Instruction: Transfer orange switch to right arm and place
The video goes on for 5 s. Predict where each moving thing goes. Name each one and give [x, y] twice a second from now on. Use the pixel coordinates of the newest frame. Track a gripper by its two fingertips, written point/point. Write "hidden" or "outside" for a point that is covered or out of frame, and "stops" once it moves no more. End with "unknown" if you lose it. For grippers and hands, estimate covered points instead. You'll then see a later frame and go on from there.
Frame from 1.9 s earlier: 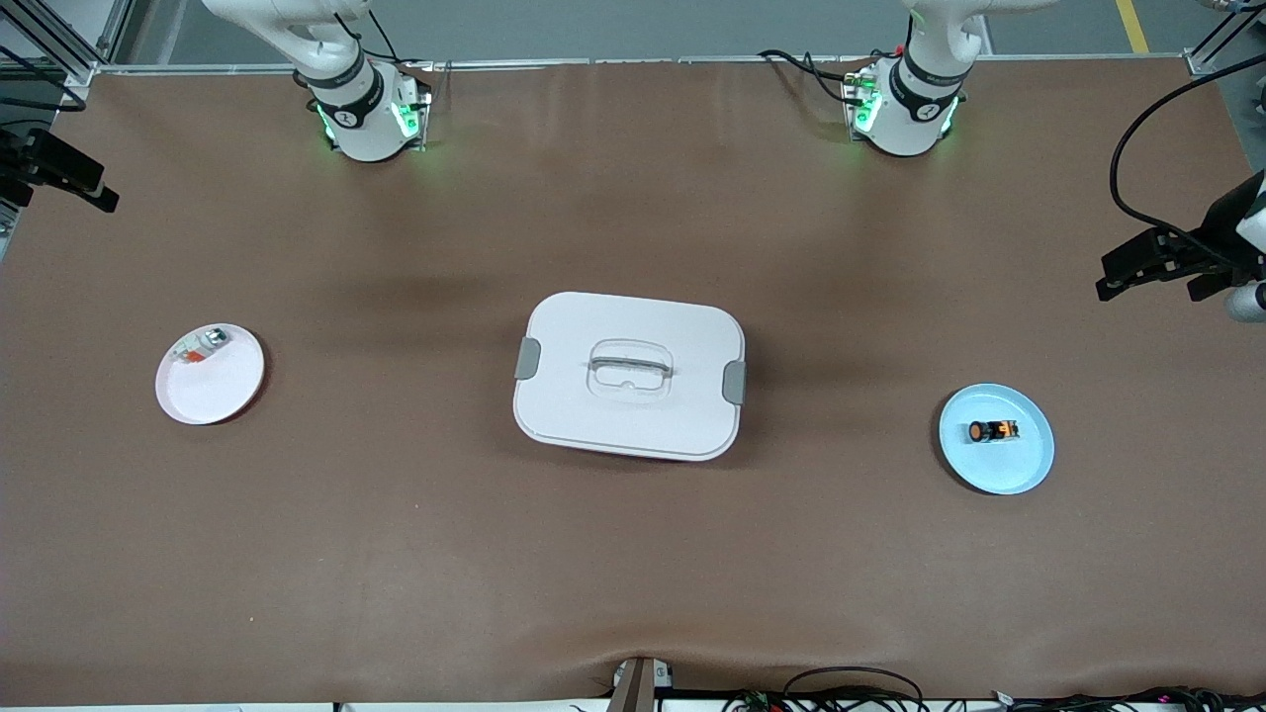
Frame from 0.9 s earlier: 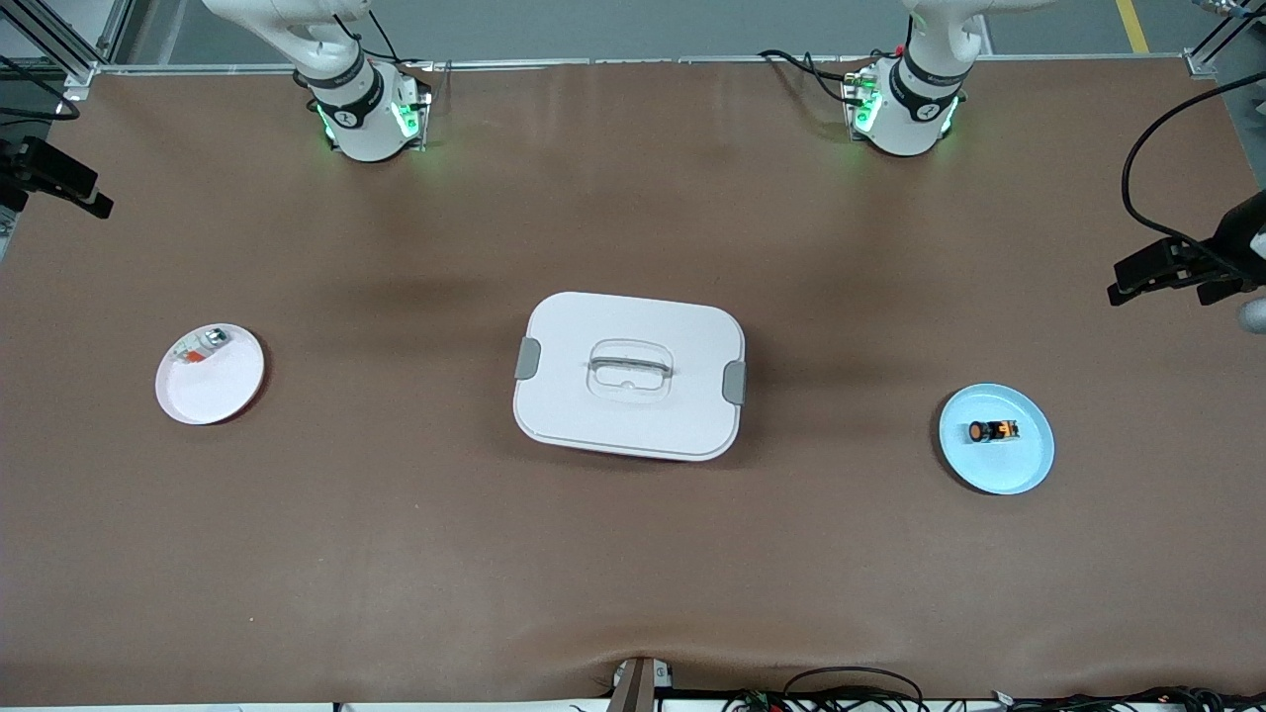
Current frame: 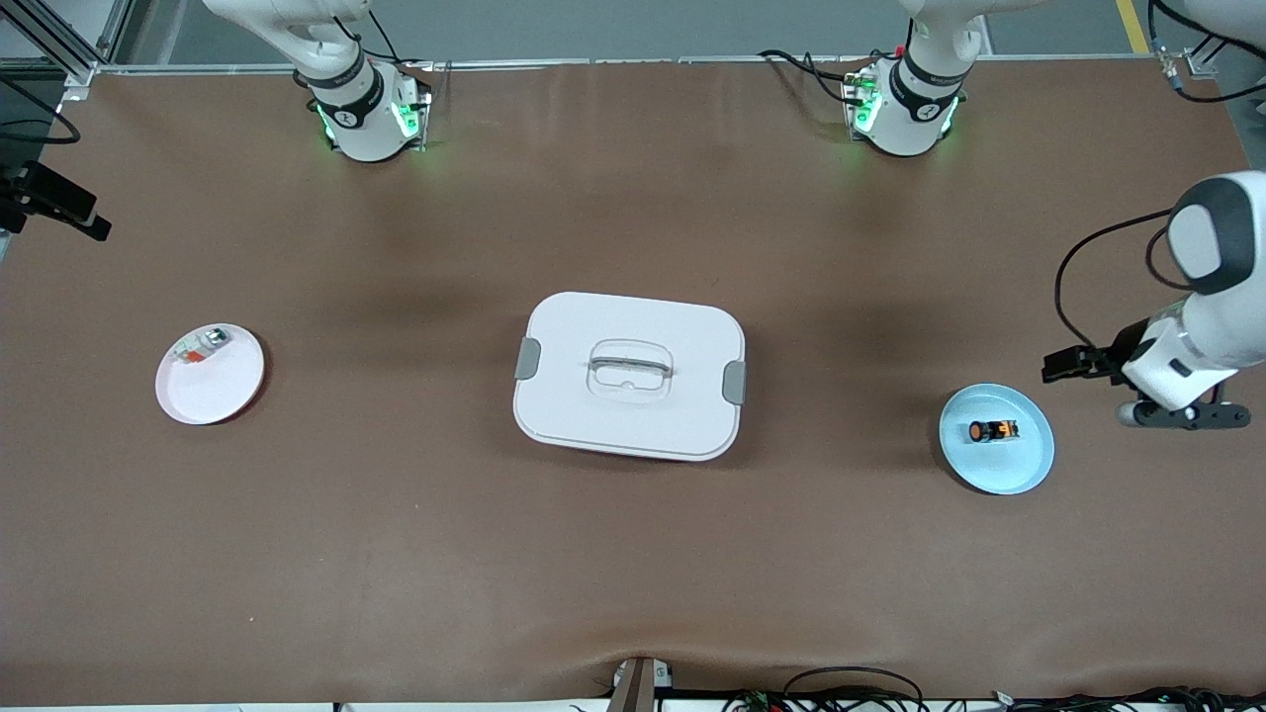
robot's left gripper: [1048, 376]/[1111, 378] [1018, 411]/[1075, 412] [993, 426]/[1043, 424] [986, 433]/[1035, 430] [979, 430]/[1027, 428] [973, 430]/[1021, 427] [970, 431]/[1017, 429] stops

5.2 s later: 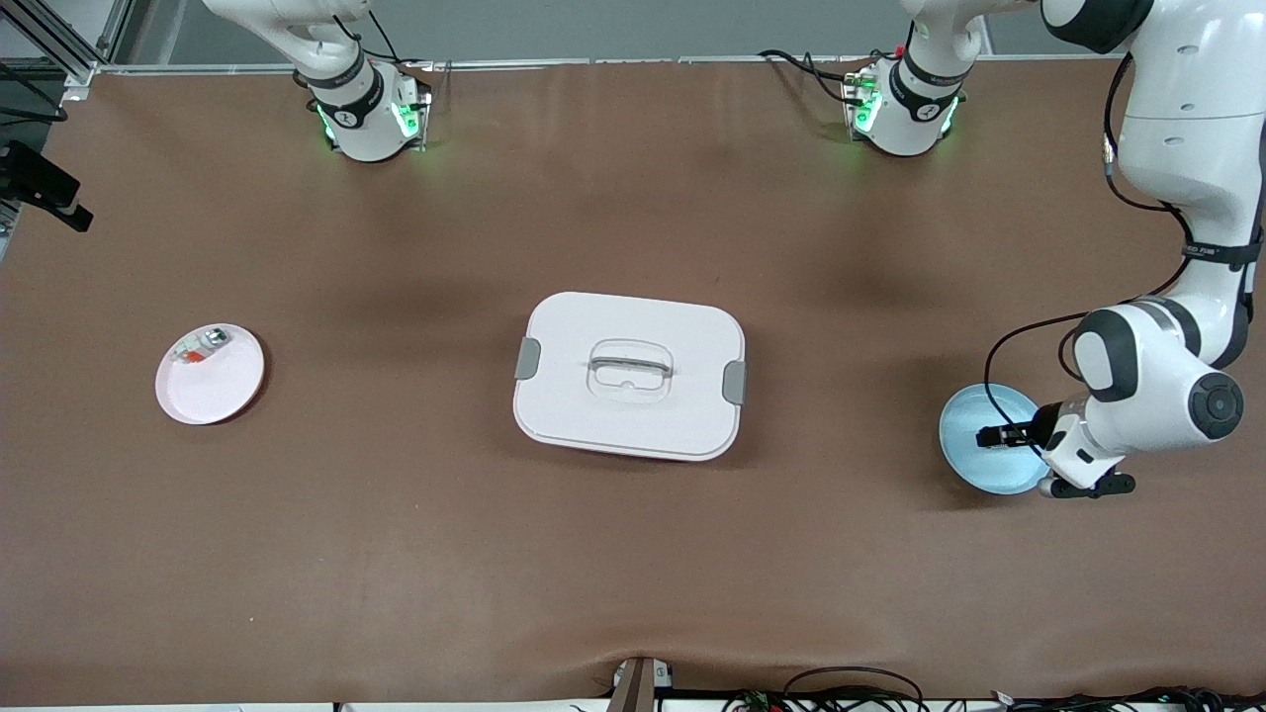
orange and black switch: [1001, 435] [993, 426] [985, 417] [958, 402] [878, 371] [763, 324] [672, 298] [611, 284] [574, 279] [556, 277] [556, 277]
robot's left gripper: [981, 440]/[1017, 437] [988, 436]/[1025, 430] [966, 432]/[1002, 419] [935, 408]/[972, 390] [858, 385]/[892, 359] [743, 335]/[775, 304] [643, 314]/[670, 278] [578, 307]/[597, 267] [551, 304]/[561, 259] stops
robot's right gripper: outside/[86, 224] outside/[84, 230] [44, 268]/[123, 273] [44, 280]/[123, 285] [70, 305]/[145, 310] [94, 316]/[165, 320] [181, 317]/[233, 315] [265, 309]/[303, 297] [381, 288]/[415, 266] [429, 275]/[462, 249] [491, 266]/[528, 236]

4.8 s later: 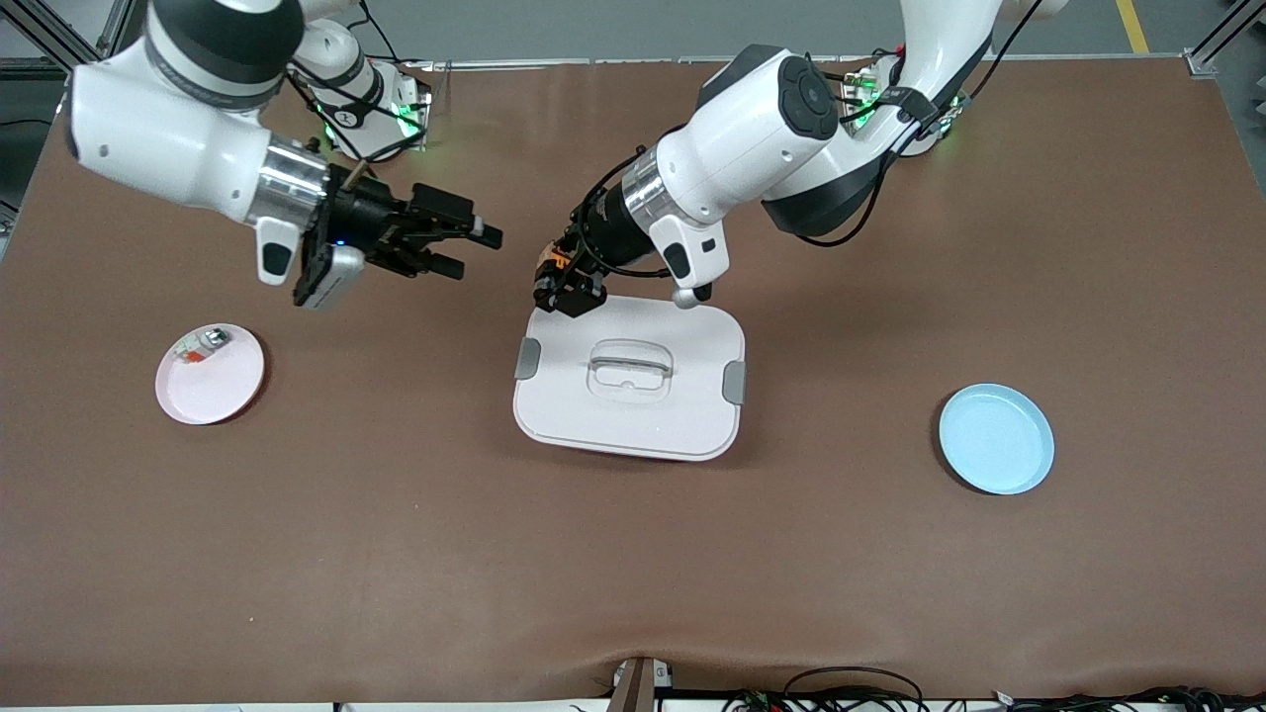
orange and black switch: [556, 277] [556, 277] [556, 277] [556, 277] [556, 277] [556, 277] [555, 277] [545, 282] [508, 290] [423, 319] [352, 331]
robot's left gripper: [542, 303]/[551, 257] [542, 303]/[551, 257] [542, 304]/[551, 258] [542, 304]/[551, 258] [543, 305]/[551, 259] [543, 305]/[551, 259] [542, 305]/[551, 259] [545, 312]/[556, 252] [558, 325]/[571, 267] [612, 343]/[621, 282] [662, 319]/[688, 265]
robot's right gripper: [467, 270]/[503, 242] [507, 269]/[545, 239] [526, 279]/[565, 252] [546, 281]/[585, 256] [544, 282]/[583, 256] [547, 280]/[581, 258] [561, 275]/[579, 262] [556, 278]/[574, 266] [520, 288]/[540, 273] [426, 319]/[445, 300] [325, 352]/[342, 329]

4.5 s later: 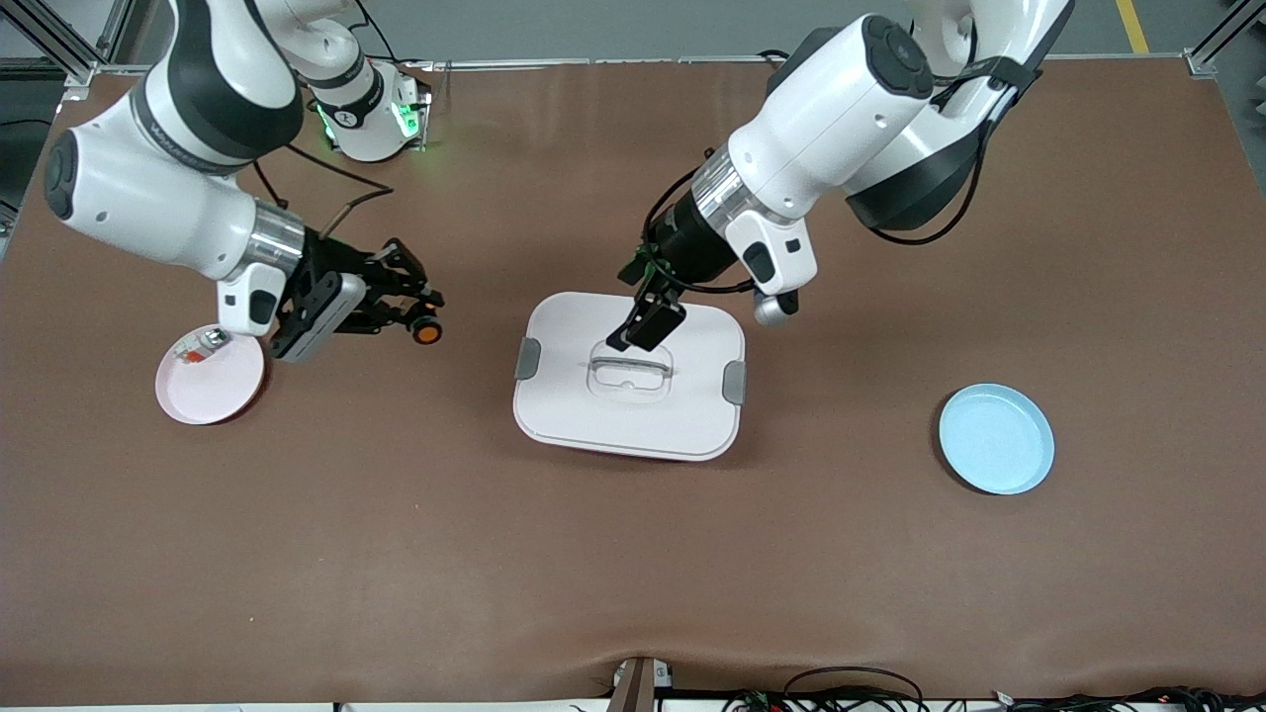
orange and black switch: [419, 320] [349, 332] [279, 344] [222, 350] [223, 358] [227, 365] stops
robot's left gripper: [614, 342]/[624, 281] [664, 317]/[692, 264] [750, 298]/[798, 258] [835, 299]/[897, 270] [949, 308]/[1023, 297] [1031, 318]/[1108, 317] [1051, 323]/[1127, 323] [1046, 319]/[1125, 318] [1043, 316]/[1122, 315] [1061, 314]/[1141, 313] [1071, 316]/[1150, 313]
robot's right gripper: [421, 321]/[441, 302] [320, 353]/[337, 330] [241, 358]/[255, 334] [206, 364]/[217, 341] [204, 372]/[214, 350] [210, 379]/[218, 359] [219, 380]/[226, 360] [212, 388]/[222, 359] [201, 389]/[221, 342] [177, 367]/[213, 323] [152, 353]/[200, 314]

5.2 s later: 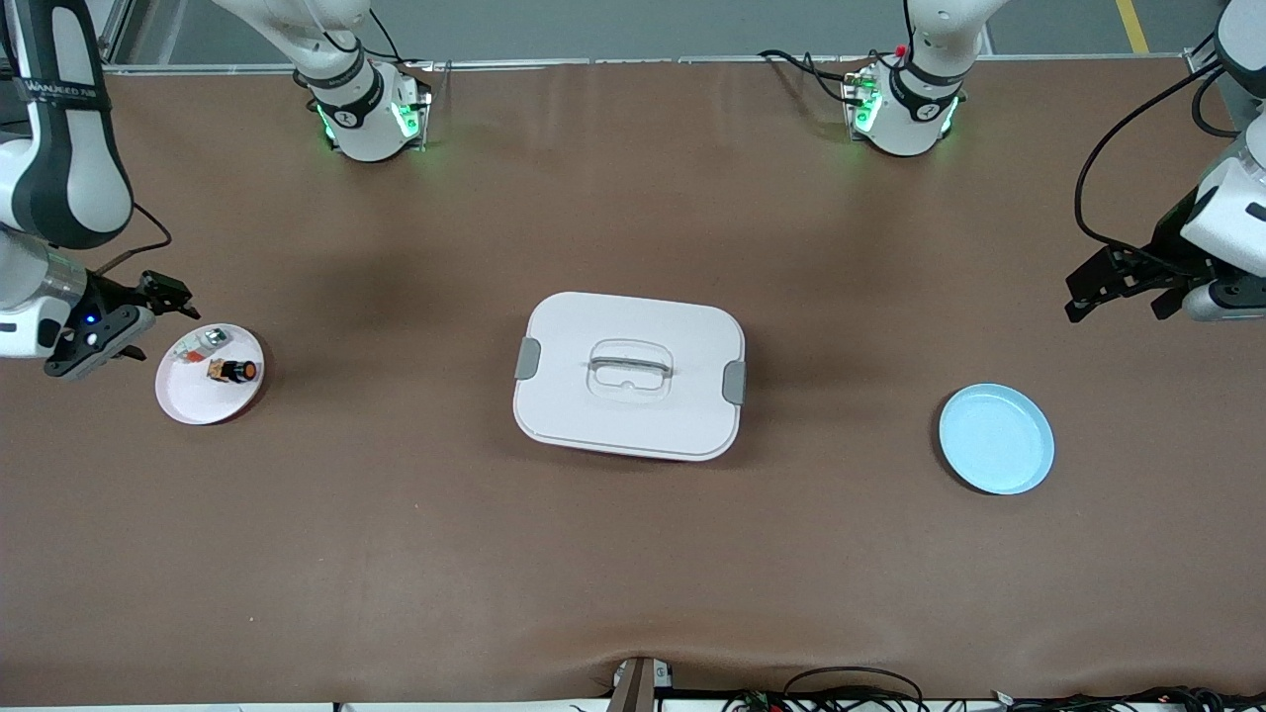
robot's left gripper: [1072, 317]/[1151, 314] [1074, 317]/[1153, 314] [1080, 317]/[1160, 313] [1080, 315]/[1159, 312] [1078, 314]/[1157, 312] [1081, 313]/[1159, 312] [1084, 314]/[1162, 312] [1092, 313]/[1174, 312] [1104, 315]/[1188, 314] [1084, 309]/[1163, 304] [1081, 310]/[1161, 307]
robot's right gripper: [141, 353]/[192, 315] [110, 334]/[167, 301] [116, 331]/[185, 304] [107, 323]/[180, 310] [67, 304]/[146, 302] [55, 309]/[130, 311] [65, 307]/[143, 306] [40, 308]/[122, 307] [23, 303]/[108, 302] [35, 286]/[118, 285] [36, 274]/[118, 276]

